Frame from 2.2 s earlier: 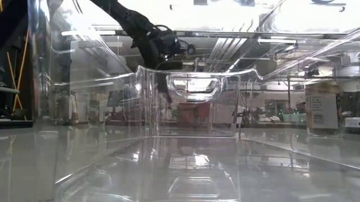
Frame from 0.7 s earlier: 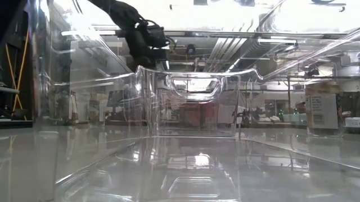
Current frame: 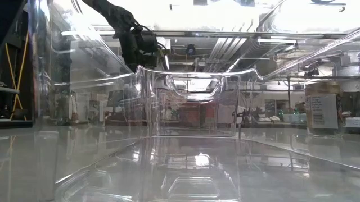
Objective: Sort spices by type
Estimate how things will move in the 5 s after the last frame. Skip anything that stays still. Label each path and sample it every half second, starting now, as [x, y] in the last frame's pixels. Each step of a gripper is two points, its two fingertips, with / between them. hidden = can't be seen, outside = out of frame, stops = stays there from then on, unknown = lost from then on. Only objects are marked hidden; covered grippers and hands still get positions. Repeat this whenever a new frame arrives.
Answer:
gold-lidded spice jar with white barcode label: [324, 109] [324, 109] [324, 109] [324, 109] [324, 109] [324, 109] [321, 109] [308, 109] [295, 108] [290, 108] [290, 108]
robot's left gripper: [141, 95]/[141, 95] [146, 75]/[146, 75] [93, 26]/[93, 26] outside outside outside outside outside stops
robot's right gripper: outside outside outside outside outside/[259, 13] [274, 80]/[289, 76] [305, 73]/[326, 74] [297, 84]/[320, 88] [278, 80]/[302, 88] [274, 79]/[292, 88] [274, 83]/[296, 93]

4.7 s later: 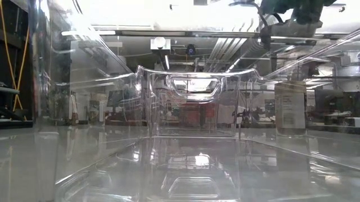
gold-lidded spice jar with white barcode label: [290, 108] [290, 108] [290, 108] [291, 108] [270, 94] [217, 58] [205, 82] [204, 104] [204, 108] stops
robot's right gripper: [274, 80]/[291, 88] [269, 82]/[293, 93] [275, 83]/[299, 93] [278, 102]/[301, 107] [288, 98]/[303, 101] [209, 35]/[221, 47] [194, 77]/[200, 80] [201, 94]/[202, 95] [201, 95]/[203, 94] [202, 82]/[202, 80] [207, 54]/[203, 62]

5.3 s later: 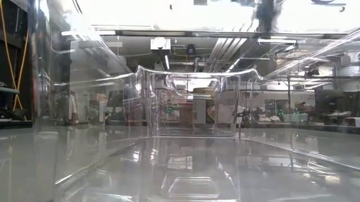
gold-lidded spice jar with tan label: hidden hidden hidden hidden hidden hidden hidden hidden [299, 43] [238, 75] [214, 95]
robot's right gripper: [269, 26]/[265, 41] outside outside outside outside outside outside outside [273, 16]/[284, 28] [218, 64]/[217, 69] [222, 92]/[217, 92]

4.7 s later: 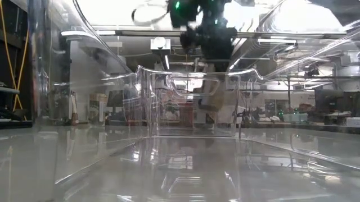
gold-lidded spice jar with tan label: [213, 88] [215, 100] [210, 107] stops
gold-lidded spice jar with dark picture label: [97, 109] [97, 109] [97, 109] [97, 109] [97, 109] [97, 109] [97, 109] [97, 109] [97, 109] [93, 108] [86, 107]
robot's left gripper: outside outside outside outside outside [106, 0]/[106, 0] [109, 54]/[109, 54] [100, 85]/[100, 85] [97, 94]/[97, 94] [95, 91]/[95, 91] [77, 77]/[77, 77]
robot's right gripper: [221, 81]/[217, 84] [223, 92]/[217, 92] [223, 92]/[218, 92] [224, 87]/[219, 85] [184, 41]/[181, 56] [176, 52]/[178, 63] [208, 58]/[208, 59] [240, 5]/[241, 5] outside outside outside

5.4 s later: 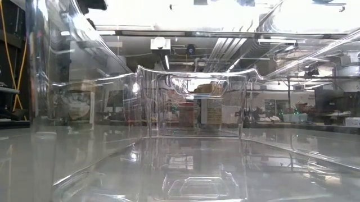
robot's left gripper: [84, 49]/[82, 47] [74, 73]/[60, 67] [91, 69]/[76, 62] [92, 76]/[78, 68] [98, 76]/[88, 71] [92, 83]/[78, 77] [92, 83]/[80, 75] [96, 73]/[83, 61] [91, 80]/[79, 70] [93, 81]/[79, 72] [87, 94]/[72, 88]

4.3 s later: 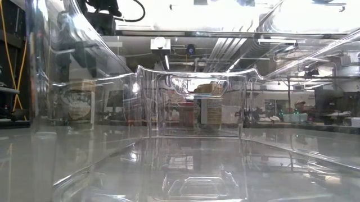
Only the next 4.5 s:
gold-lidded spice jar with dark picture label: [80, 105] [81, 105] [82, 105] [96, 104] [129, 102] [163, 99] [177, 105] [177, 109] stops
robot's left gripper: [94, 77]/[83, 67] [88, 92]/[73, 86] [87, 94]/[73, 88] [88, 80]/[80, 75] [155, 43]/[156, 38] [175, 74]/[175, 73] [177, 92]/[176, 91] [181, 85]/[182, 85] [170, 63]/[171, 62] [165, 85]/[165, 85]

